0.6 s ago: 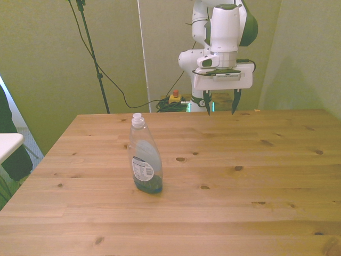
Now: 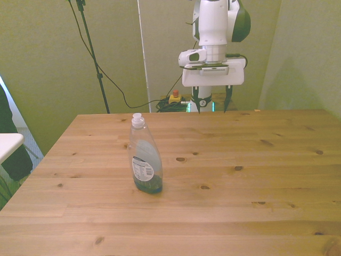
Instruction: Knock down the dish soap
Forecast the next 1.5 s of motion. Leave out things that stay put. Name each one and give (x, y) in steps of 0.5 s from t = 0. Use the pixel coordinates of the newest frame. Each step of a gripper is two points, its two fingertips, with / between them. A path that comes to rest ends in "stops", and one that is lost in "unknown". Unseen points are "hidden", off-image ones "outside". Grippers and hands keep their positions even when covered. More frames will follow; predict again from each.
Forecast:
clear dish soap bottle: (145, 158) (145, 158) (145, 158) (139, 163)
robot gripper: (199, 113)/(224, 113) (179, 121)/(194, 122) (162, 132)/(168, 133) (144, 148)/(147, 149)

